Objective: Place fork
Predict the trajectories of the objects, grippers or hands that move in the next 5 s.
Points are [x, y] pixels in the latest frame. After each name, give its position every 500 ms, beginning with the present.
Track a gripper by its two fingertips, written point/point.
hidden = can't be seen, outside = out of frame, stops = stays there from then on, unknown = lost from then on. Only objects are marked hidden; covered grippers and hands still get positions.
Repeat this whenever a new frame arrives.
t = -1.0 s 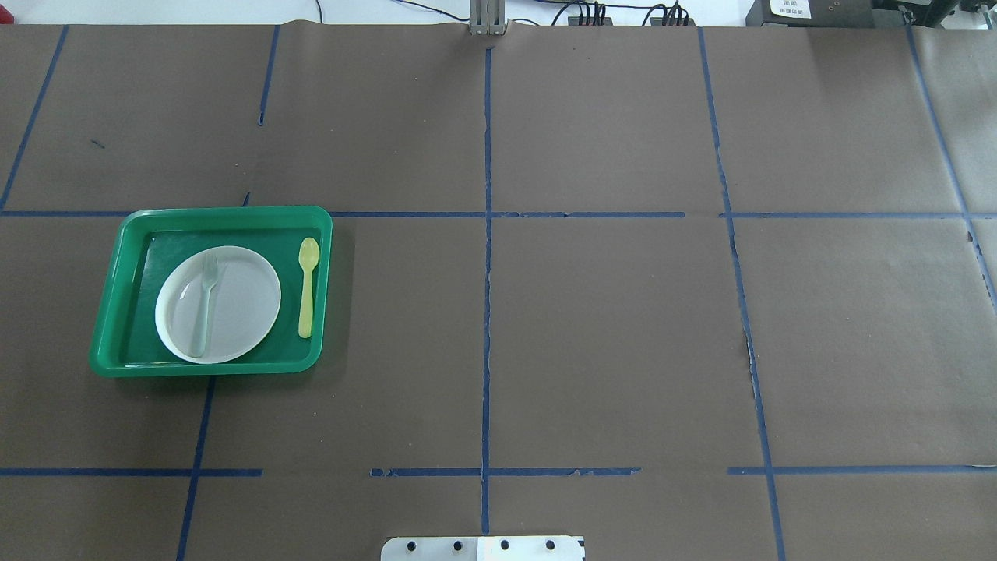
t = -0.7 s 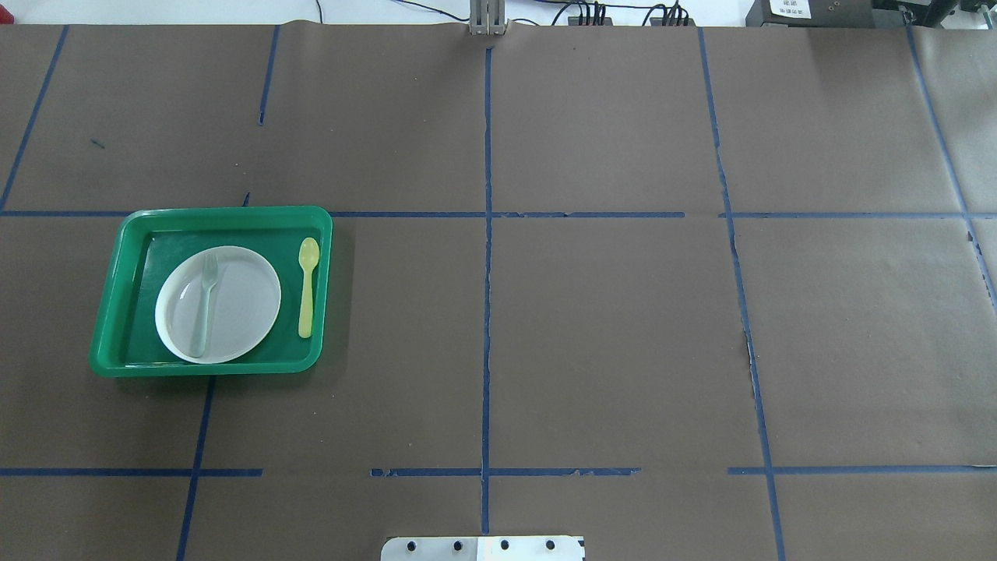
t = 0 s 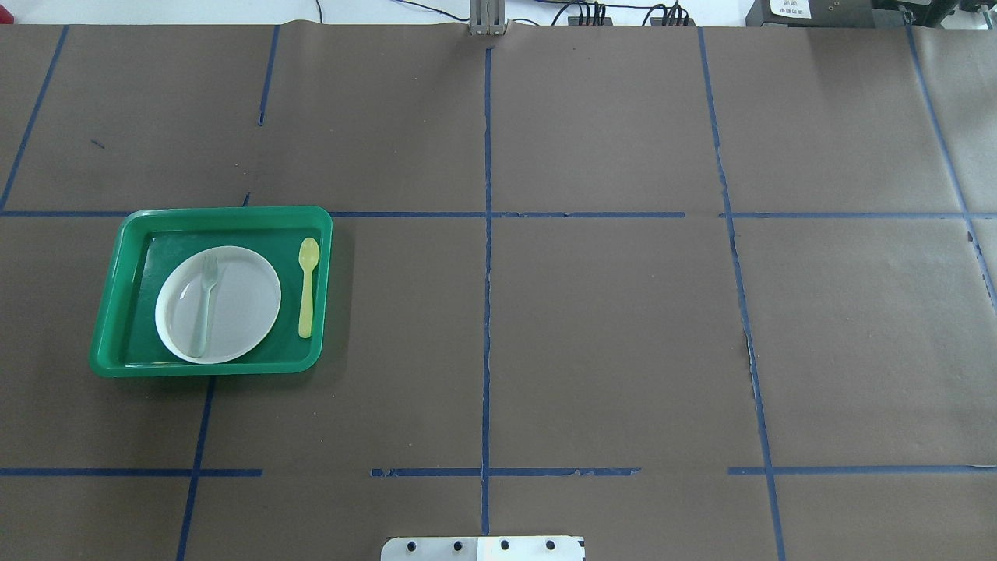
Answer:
pale green plastic fork: [206, 304] [206, 304] [206, 304] [206, 304] [206, 304] [206, 304] [203, 305] [199, 305] [184, 293] [128, 282] [146, 290]
robot's left gripper: outside outside/[8, 215] [79, 242]/[138, 242] [149, 263]/[207, 259] [180, 289]/[233, 286] [187, 306]/[233, 304] [188, 312]/[219, 310] [203, 316]/[209, 315] [190, 298]/[196, 298] [132, 292]/[137, 292] [107, 293]/[146, 293]

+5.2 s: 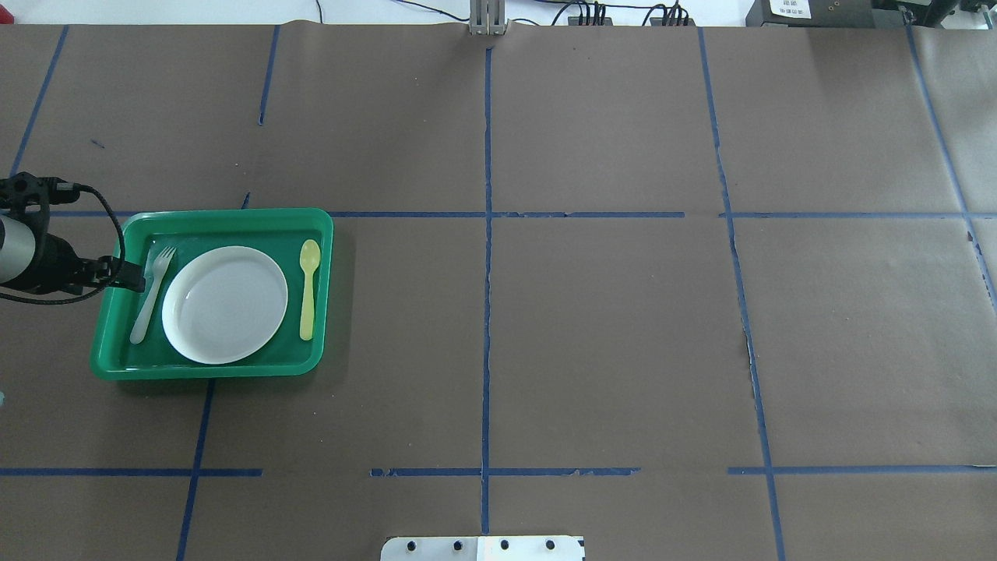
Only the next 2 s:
robot's left gripper: [81, 287]/[137, 286] outside/[39, 262] outside outside outside

